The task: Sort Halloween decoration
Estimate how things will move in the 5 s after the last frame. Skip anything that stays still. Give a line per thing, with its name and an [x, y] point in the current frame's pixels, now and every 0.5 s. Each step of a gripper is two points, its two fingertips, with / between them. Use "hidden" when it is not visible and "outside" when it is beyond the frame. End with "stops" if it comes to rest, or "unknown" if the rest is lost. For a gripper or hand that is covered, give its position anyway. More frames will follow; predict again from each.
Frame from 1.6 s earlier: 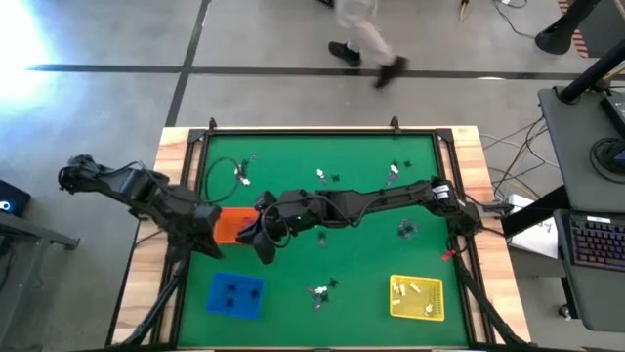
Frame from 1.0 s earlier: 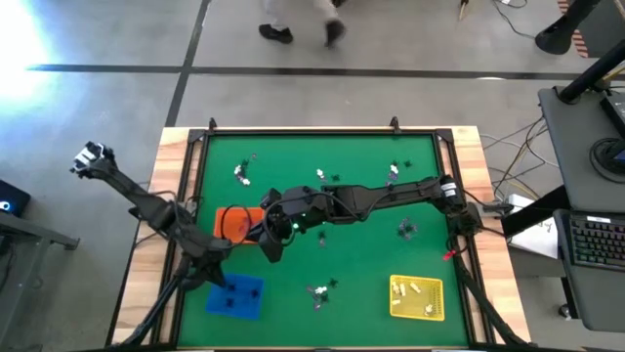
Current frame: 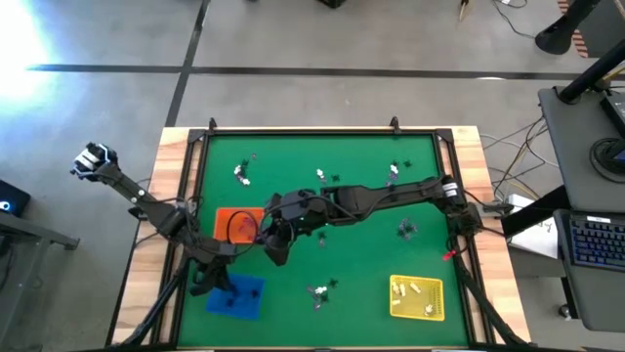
robot's left gripper: [228, 287]/[226, 291] [237, 260]/[237, 265] [234, 207]/[236, 213] [238, 192]/[241, 197] [225, 159]/[229, 163] [209, 142]/[214, 144] [231, 142]/[235, 143] [241, 130]/[246, 131] [250, 139]/[254, 140] [251, 149]/[255, 149] [251, 155]/[255, 156]
robot's right gripper: [257, 241]/[259, 237] [282, 231]/[283, 226] [296, 213]/[297, 209] [297, 213]/[297, 208] [297, 192]/[298, 188] [295, 180]/[296, 177] [302, 189]/[303, 185] [304, 191]/[305, 188] [304, 194]/[305, 191] stops

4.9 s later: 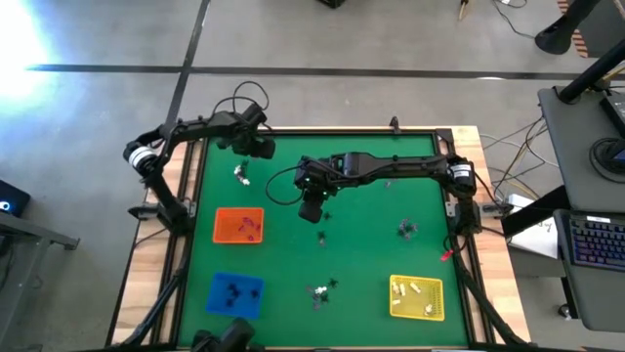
robot's left gripper: [251, 154]/[255, 154] [253, 155]/[256, 156] [252, 154]/[256, 155] [254, 155]/[254, 155] [256, 153]/[256, 153] [249, 164]/[249, 164] [239, 194]/[239, 194] [236, 211]/[236, 211] [236, 220]/[236, 220] [236, 220]/[236, 220] [241, 219]/[242, 221]
robot's right gripper: [304, 199]/[305, 195] [304, 199]/[305, 196] [304, 199]/[306, 196] [304, 199]/[306, 196] [304, 199]/[306, 196] [306, 200]/[307, 197] [312, 208]/[314, 205] [313, 226]/[315, 223] [313, 238]/[316, 235] stops

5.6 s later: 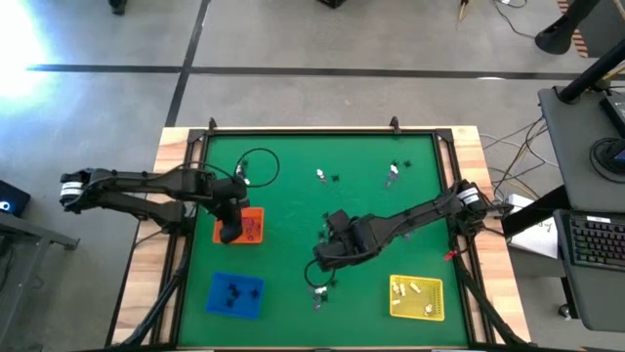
robot's left gripper: [241, 224]/[242, 229] [240, 184]/[242, 190] [237, 184]/[240, 190] stops
robot's right gripper: [338, 237]/[341, 235] [340, 221]/[343, 219] [341, 194]/[344, 191] [382, 175]/[385, 173] [398, 191]/[402, 190] [401, 205]/[407, 206] [404, 212]/[410, 213] [406, 215]/[412, 214] stops

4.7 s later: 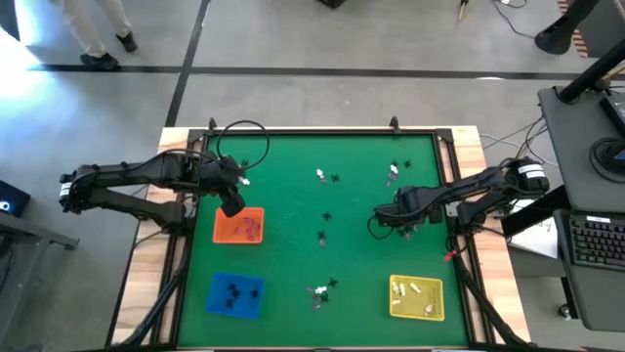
robot's right gripper: [404, 217]/[410, 217] [406, 217]/[409, 217] [407, 216]/[407, 216] [377, 211]/[377, 211] [339, 207]/[340, 207] [303, 211]/[303, 211] [281, 215]/[281, 215] [262, 220]/[262, 220] [256, 222]/[256, 222] [255, 228]/[255, 228] [258, 230]/[258, 230]

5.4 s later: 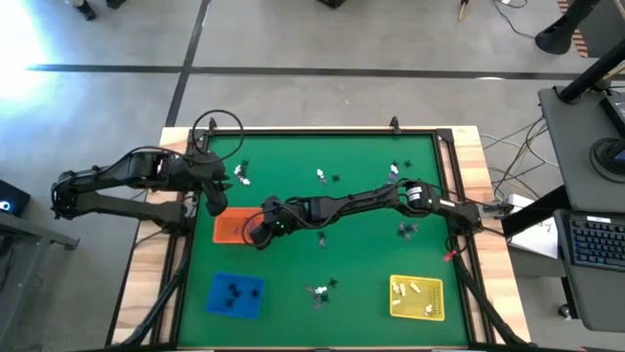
robot's left gripper: [230, 179]/[232, 185] [230, 179]/[233, 185] [231, 180]/[233, 185] [235, 182]/[237, 188] [244, 190]/[246, 196] [251, 198]/[252, 204] [269, 213]/[269, 220] [284, 216]/[285, 222] [290, 246]/[290, 253] [300, 264]/[300, 270] [303, 269]/[303, 276]
robot's right gripper: [258, 230]/[258, 230] [255, 231]/[258, 229] [267, 230]/[270, 227] [310, 243]/[313, 240] [323, 253]/[326, 250] [332, 263]/[335, 259] [337, 250]/[341, 247] [350, 235]/[354, 231] [352, 224]/[355, 221] [350, 218]/[354, 214] [355, 237]/[358, 233]

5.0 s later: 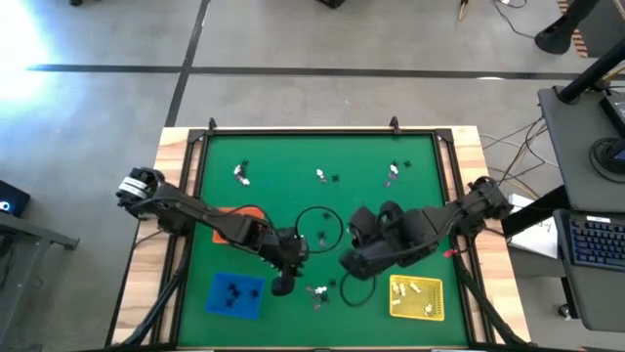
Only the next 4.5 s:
robot's left gripper: [303, 269]/[303, 276] [293, 256]/[293, 263] [281, 245]/[281, 252] [275, 235]/[275, 243] [267, 227]/[268, 235] stops
robot's right gripper: [355, 237]/[358, 233] [340, 268]/[342, 264] [328, 273]/[329, 269] [324, 286]/[325, 281] [321, 287]/[322, 283] [319, 293]/[320, 289] [321, 291]/[322, 288] [320, 292]/[321, 288] [324, 287]/[324, 285] [320, 286]/[320, 286]

